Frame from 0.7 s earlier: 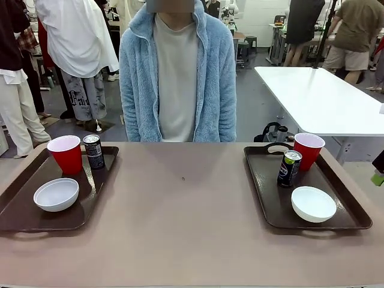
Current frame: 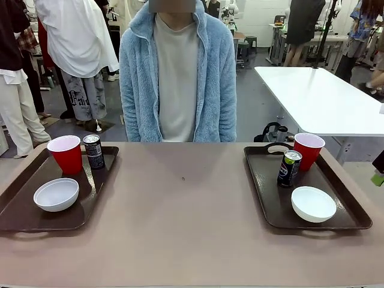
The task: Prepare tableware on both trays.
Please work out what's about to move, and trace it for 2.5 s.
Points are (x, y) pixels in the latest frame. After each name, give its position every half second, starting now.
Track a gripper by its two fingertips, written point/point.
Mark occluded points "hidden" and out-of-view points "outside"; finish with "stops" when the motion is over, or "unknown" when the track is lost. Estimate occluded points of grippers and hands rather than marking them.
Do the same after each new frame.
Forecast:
robot's right gripper: outside/(376, 183) outside outside outside outside outside

